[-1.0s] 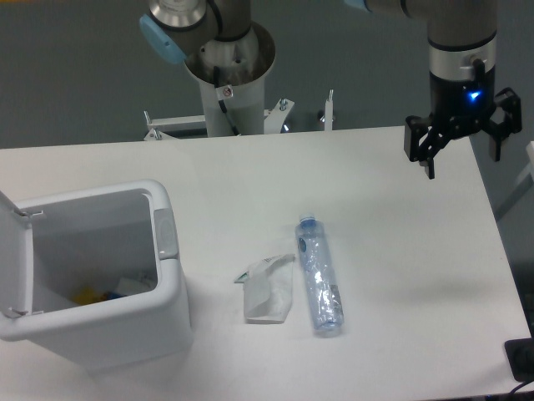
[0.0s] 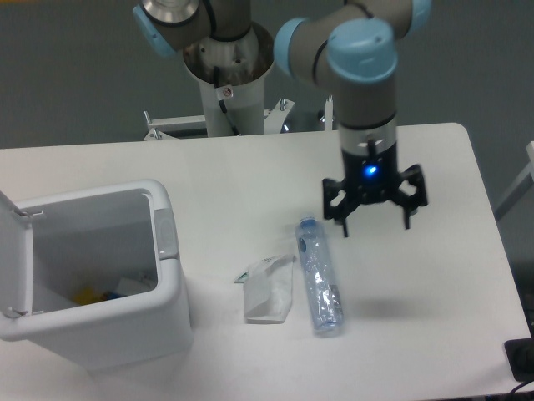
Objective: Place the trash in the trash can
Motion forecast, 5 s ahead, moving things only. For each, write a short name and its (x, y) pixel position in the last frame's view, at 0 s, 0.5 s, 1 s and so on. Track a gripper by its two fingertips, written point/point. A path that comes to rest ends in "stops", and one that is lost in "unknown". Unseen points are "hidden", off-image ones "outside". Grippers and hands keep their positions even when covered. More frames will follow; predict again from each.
white plastic wrapper: (268, 289) (268, 289) (268, 289) (283, 303) (298, 317) (314, 331) (245, 311) (167, 297) (107, 286) stops
gripper: (401, 228)/(345, 235) (319, 273)/(271, 267) (284, 284)/(240, 270) (268, 293)/(247, 286) (257, 294)/(257, 294) (296, 320)/(296, 320) (190, 228)/(190, 228) (85, 227)/(43, 208) (143, 222)/(67, 197) (363, 279)/(298, 280) (365, 295)/(316, 299)

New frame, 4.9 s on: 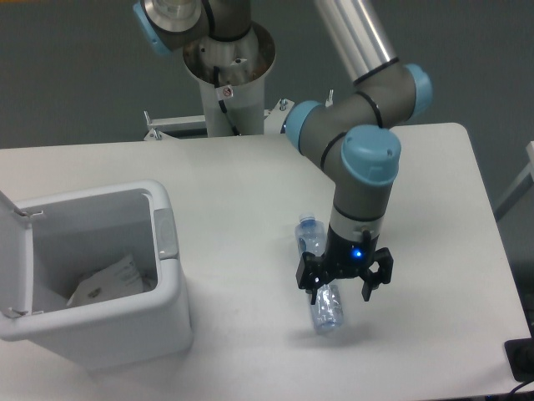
clear plastic bottle: (319, 276) (319, 276) (319, 276) (324, 277) (341, 288) (360, 299) (323, 277) (153, 233) (61, 221) (53, 247) (53, 258)
gripper: (371, 292)/(320, 296) (350, 304)/(304, 304) (348, 308)/(304, 307) (338, 312)/(318, 311) (355, 325)/(330, 324) (384, 336)/(355, 335) (358, 301)/(326, 300) (216, 238)/(176, 232) (54, 234)/(13, 221) (64, 269)/(24, 256) (46, 282)/(10, 269)

